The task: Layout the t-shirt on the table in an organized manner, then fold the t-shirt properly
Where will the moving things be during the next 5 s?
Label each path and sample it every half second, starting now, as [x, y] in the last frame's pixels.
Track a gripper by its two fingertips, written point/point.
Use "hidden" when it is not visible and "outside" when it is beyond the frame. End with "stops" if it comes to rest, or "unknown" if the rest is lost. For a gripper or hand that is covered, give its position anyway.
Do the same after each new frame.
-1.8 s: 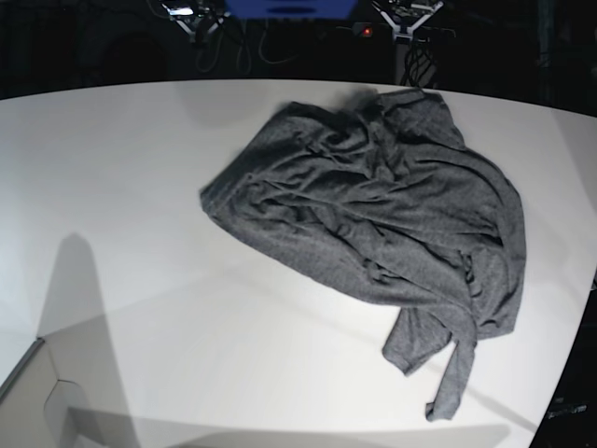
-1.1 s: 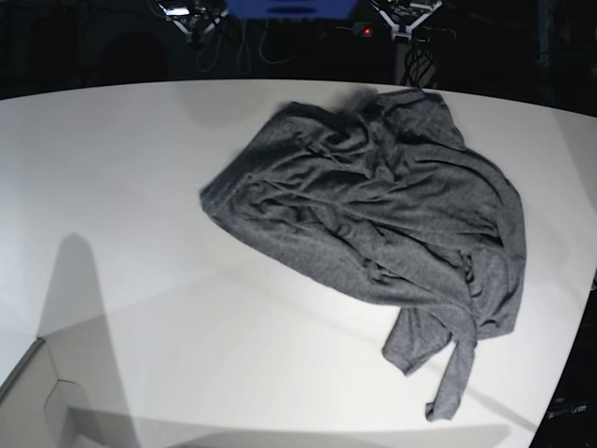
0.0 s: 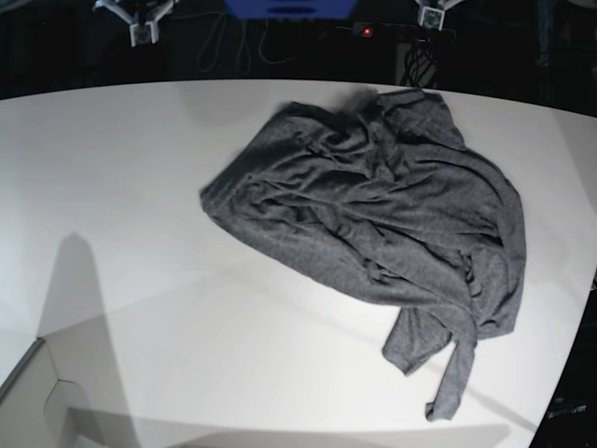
grey long-sleeved t-shirt: [393, 221] [393, 221] [393, 221] [392, 222] [369, 228] [324, 240] [296, 246] [289, 247] [296, 243] [331, 227] [284, 236]
robot's left gripper: [415, 11]/[415, 11] [419, 59]/[419, 59] [443, 87]/[443, 87] [477, 106]/[458, 106] [494, 119]/[476, 120] [533, 158]/[515, 161] [513, 252]/[478, 266] [446, 271]/[413, 281] [456, 258]/[453, 259] [548, 190]/[547, 191] [547, 158]/[540, 168]
robot's right gripper: [163, 26]/[161, 26] [163, 113]/[161, 113] [241, 197]/[210, 204] [229, 209]/[201, 214] [187, 232]/[184, 232] [91, 339]/[87, 338] [108, 304]/[105, 303] [112, 280]/[109, 279] [95, 286]/[92, 285] [90, 323]/[86, 322] [59, 336]/[56, 334]

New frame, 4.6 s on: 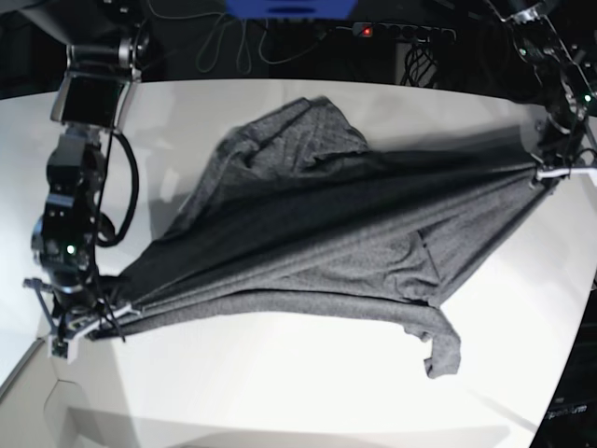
grey long-sleeved t-shirt: [331, 226] [272, 239] [248, 245] [248, 244] [250, 243] [305, 234] [353, 225] [362, 222] [362, 222] [361, 222] [346, 224]
robot's left gripper: [548, 184]/[547, 185] [550, 160]/[541, 174] [492, 253]/[479, 265] [380, 304]/[360, 312] [361, 298]/[345, 300] [464, 261]/[463, 262] [533, 229]/[532, 230] [527, 218]/[526, 219] stops
robot's right gripper: [91, 329]/[88, 328] [41, 323]/[38, 321] [53, 284]/[50, 282] [69, 263]/[45, 250] [58, 259]/[32, 246] [78, 268]/[51, 257] [145, 282]/[114, 278] [220, 307]/[184, 313] [227, 313]/[193, 322] [202, 321]/[200, 321] [140, 378]/[138, 377]

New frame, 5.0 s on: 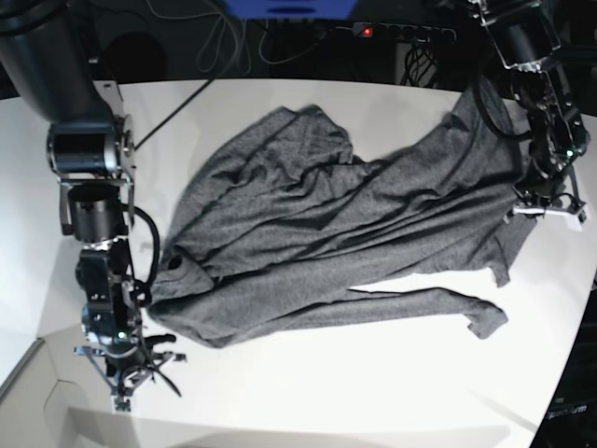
robot's left gripper: [527, 215]/[526, 216] [536, 247]/[535, 248] [535, 198]/[524, 206] [555, 227]/[547, 237] [533, 241]/[523, 250] [520, 250]/[504, 262] [526, 249]/[519, 254] [534, 319]/[534, 319] [547, 388]/[547, 388] [534, 309]/[533, 309] [517, 262]/[506, 270]
robot's right gripper: [140, 378]/[138, 377] [131, 341]/[130, 341] [133, 342]/[131, 342] [138, 318]/[136, 318] [143, 310]/[128, 307] [143, 299]/[125, 297] [142, 301]/[124, 299] [170, 292]/[153, 294] [164, 286]/[147, 288] [167, 279]/[150, 282] [168, 279]/[151, 281]

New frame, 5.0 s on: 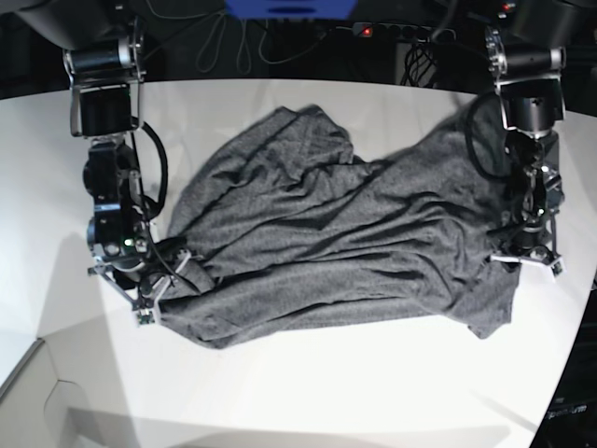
grey long-sleeved t-shirt: [354, 229] [354, 228] [354, 227] [350, 225] [350, 225] [350, 225] [350, 225] [350, 226] [354, 228] [346, 248] [328, 266]
robot's left gripper: [517, 262]/[506, 270] [513, 261]/[513, 261] [516, 266]/[515, 267] [521, 201]/[520, 202] [558, 214]/[537, 227] [537, 236]/[519, 251] [531, 253]/[527, 257] [529, 268]/[528, 269] [536, 310]/[535, 311] [547, 372]/[546, 373] [542, 382]/[540, 383]
robot's right gripper: [168, 279]/[151, 281] [170, 279]/[153, 281] [170, 278]/[153, 280] [170, 278]/[153, 281] [168, 285]/[151, 287] [170, 273]/[152, 275] [168, 282]/[146, 285] [196, 262]/[168, 268] [180, 279]/[178, 279] [103, 322]/[101, 322] [88, 334]/[86, 334]

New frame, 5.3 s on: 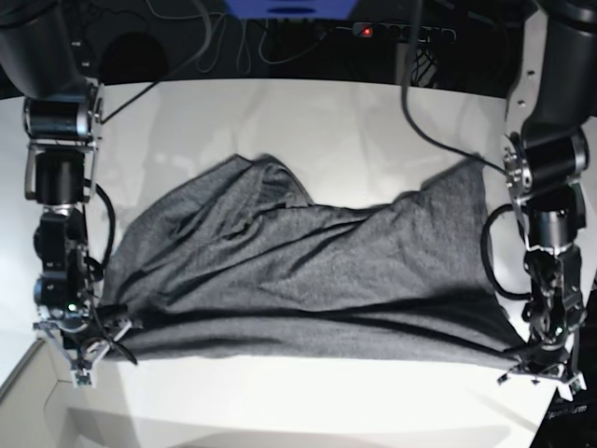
grey long-sleeved t-shirt: [316, 277] [312, 277] [312, 277] [312, 278] [307, 280] [294, 283] [287, 288] stops
robot's left gripper: [533, 378]/[531, 379] [560, 370]/[533, 388] [530, 212]/[505, 232] [487, 167]/[463, 183] [485, 203]/[484, 204] [515, 345]/[513, 346] [481, 407]/[479, 408] [484, 426]/[482, 427] [483, 424]/[481, 425] [483, 409]/[481, 410] [479, 399]/[477, 400]
robot's right gripper: [102, 345]/[95, 344] [95, 333]/[59, 327] [124, 260]/[84, 256] [179, 188]/[138, 186] [250, 152]/[208, 159] [297, 159]/[255, 171] [322, 170]/[283, 187] [358, 226]/[325, 250] [375, 231]/[343, 257] [377, 227]/[348, 252] [368, 240]/[349, 257]

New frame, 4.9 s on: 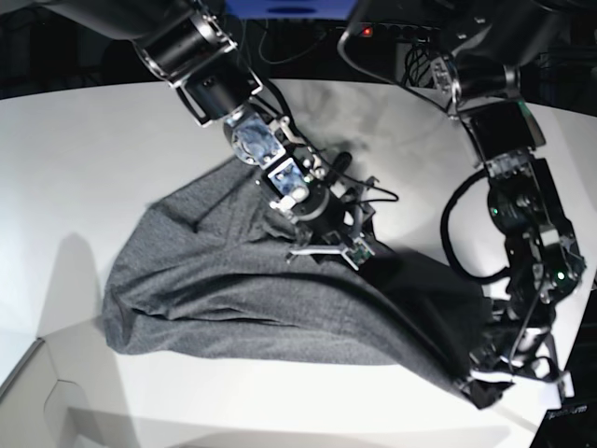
grey long-sleeved t-shirt: [286, 288] [288, 285] [292, 277] [296, 272] [307, 269] [313, 266] [314, 264] [314, 259] [308, 244] [305, 235] [305, 234]
robot's left gripper: [481, 404]/[479, 405] [488, 400]/[486, 401] [485, 380]/[483, 381] [507, 338]/[505, 339] [527, 280]/[525, 282] [523, 229]/[521, 230] [518, 215]/[516, 216] [530, 188]/[528, 189] [526, 182]/[525, 183] [522, 167]/[521, 169] [526, 195]/[524, 197]
robot's right gripper: [370, 237]/[350, 254] [362, 238]/[360, 239] [438, 152]/[437, 154] [452, 132]/[438, 152] [405, 176]/[377, 199] [226, 231]/[193, 237] [171, 223]/[141, 221] [145, 213]/[143, 213] [116, 190]/[114, 190] [107, 173]/[105, 173] [111, 173]/[104, 172]

